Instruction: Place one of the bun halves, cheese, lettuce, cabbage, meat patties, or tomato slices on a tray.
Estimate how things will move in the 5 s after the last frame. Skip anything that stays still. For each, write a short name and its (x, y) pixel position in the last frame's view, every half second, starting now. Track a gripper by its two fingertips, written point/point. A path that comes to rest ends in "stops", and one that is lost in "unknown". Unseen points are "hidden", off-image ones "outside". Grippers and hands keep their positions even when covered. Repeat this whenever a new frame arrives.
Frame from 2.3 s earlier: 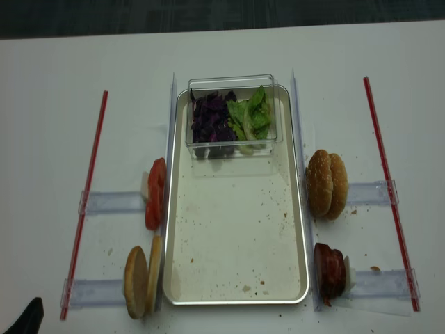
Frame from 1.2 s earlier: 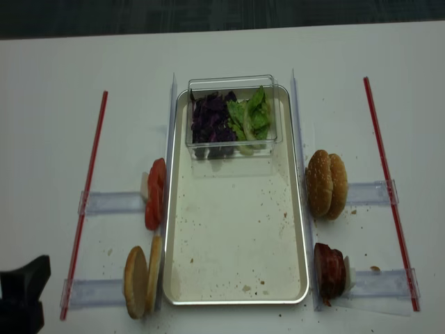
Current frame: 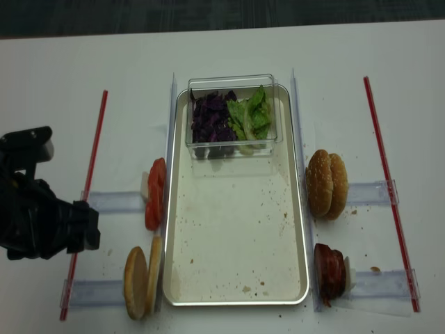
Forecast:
black robot gripper: (97, 242)/(92, 240) (123, 259)/(113, 259) (149, 276)/(134, 277) (170, 290)/(150, 292) (175, 293)/(151, 291) (178, 286)/(150, 281) (177, 278)/(149, 272) (174, 275)/(148, 270) (170, 277)/(146, 272) (167, 278)/(146, 273) (156, 273)/(144, 271)

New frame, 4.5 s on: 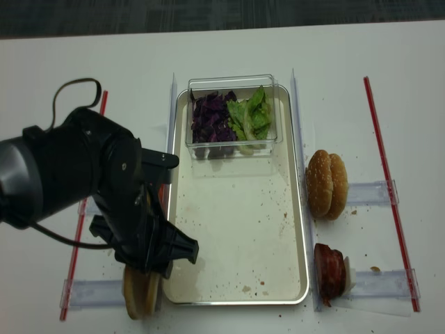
plain bun half: (154, 274) (149, 276) (148, 276) (148, 272) (161, 255) (176, 238) (199, 234) (224, 239) (231, 218) (231, 213) (229, 222)
black robot gripper: (168, 278)/(146, 273) (156, 273)/(145, 271) (154, 273)/(143, 271) (155, 268)/(143, 265) (167, 251)/(155, 247) (182, 233)/(170, 229) (203, 228)/(192, 224) (228, 233)/(218, 231) (234, 211)/(225, 214) (233, 207)/(225, 210) (232, 216)/(223, 219)

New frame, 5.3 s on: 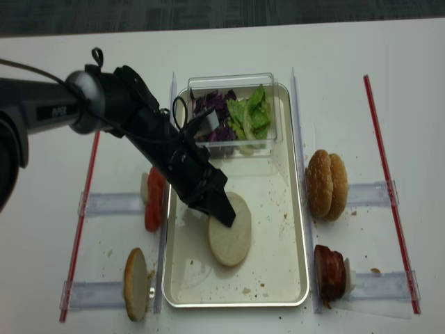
plain bun half: (229, 229) (231, 226) (231, 221) (231, 215) (228, 221) (230, 227) (233, 232) stops
black robot gripper: (232, 223)/(224, 225) (233, 220)/(225, 222) (233, 215)/(225, 218) (232, 210)/(224, 212) (228, 216)/(220, 218) (227, 216)/(214, 215) (228, 211)/(209, 207) (230, 193)/(211, 189) (221, 165)/(200, 159) (195, 135)/(172, 123) (177, 129)/(152, 113)

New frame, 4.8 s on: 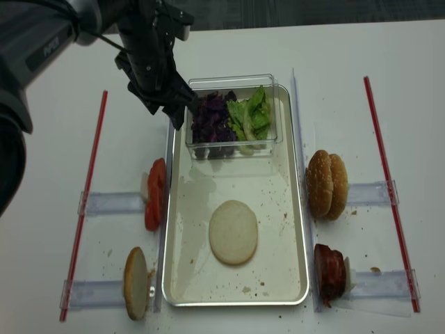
black robot gripper: (178, 129)/(153, 113) (174, 128)/(148, 113) (131, 114)/(104, 106) (127, 111)/(98, 107) (132, 111)/(96, 106) (118, 72)/(77, 66) (95, 62)/(50, 56) (72, 137)/(33, 136) (49, 212)/(17, 217) (58, 285)/(7, 275) (55, 304)/(1, 301)

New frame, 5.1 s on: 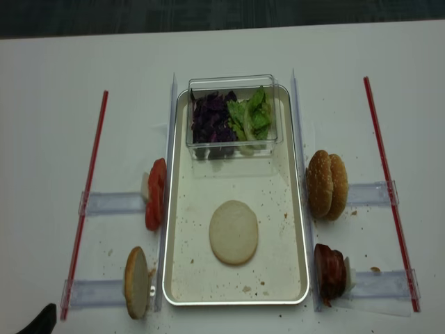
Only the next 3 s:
black robot gripper: (54, 305)/(0, 305) (46, 304)/(0, 305) (46, 305)/(0, 305) (44, 303)/(11, 304) (42, 301)/(23, 302) (40, 299)/(35, 300) (40, 299)/(35, 300)

